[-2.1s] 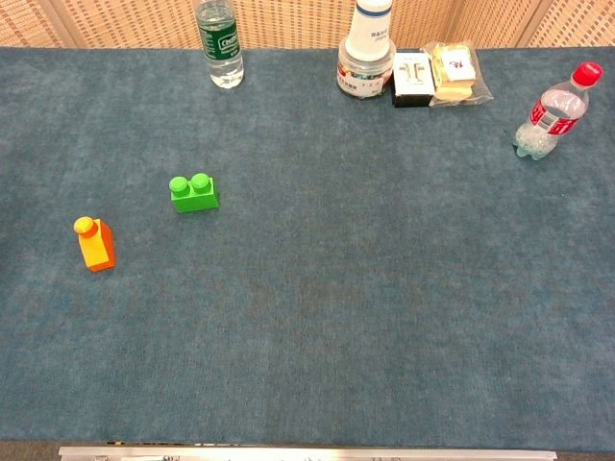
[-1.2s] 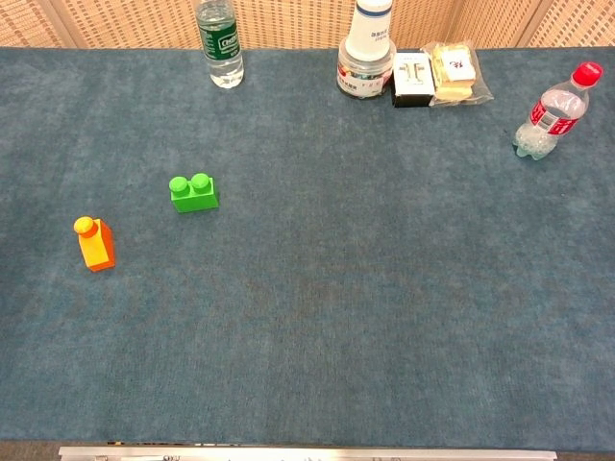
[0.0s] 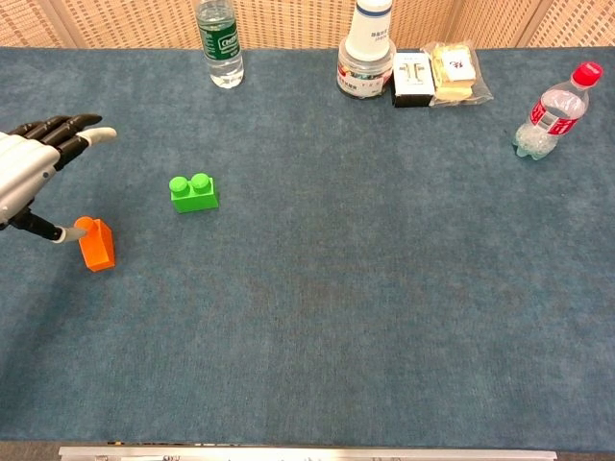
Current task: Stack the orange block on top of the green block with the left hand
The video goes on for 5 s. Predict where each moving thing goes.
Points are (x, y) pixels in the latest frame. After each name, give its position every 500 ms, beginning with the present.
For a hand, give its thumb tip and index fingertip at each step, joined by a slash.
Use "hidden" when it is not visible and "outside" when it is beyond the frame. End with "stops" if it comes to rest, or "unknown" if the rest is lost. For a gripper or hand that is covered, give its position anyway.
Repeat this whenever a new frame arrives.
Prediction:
orange block: (95, 244) (95, 244) (95, 244) (94, 244) (90, 247) (81, 249) (71, 247) (70, 243) (71, 240) (68, 243) (72, 234)
left robot hand: (85, 232)/(114, 134) (107, 235)/(138, 141) (117, 238)/(147, 150) (113, 247)/(143, 161) (101, 255)/(132, 168) (78, 261)/(108, 173) (60, 262)/(88, 177) (68, 258)/(92, 201) (71, 247)/(86, 222) (67, 254)/(81, 228) (71, 245)/(83, 219)

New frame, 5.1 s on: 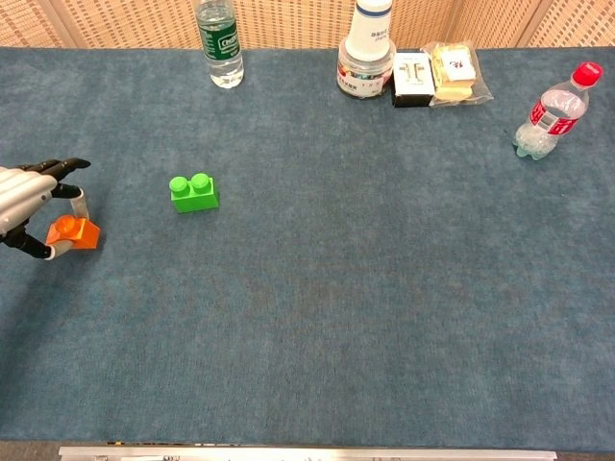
orange block: (73, 233) (96, 187) (127, 173) (156, 169) (170, 169) (181, 173) (187, 175) (188, 177) (189, 179) (190, 184) (190, 185)
left robot hand: (71, 244)/(84, 218) (92, 198)/(107, 171) (125, 183)/(139, 156) (157, 178)/(168, 152) (174, 177)/(182, 151) (186, 180)/(192, 154) (192, 181)/(197, 155) (192, 183)/(197, 157) (194, 186)/(198, 160) (195, 191)/(200, 165) (197, 191)/(212, 140)

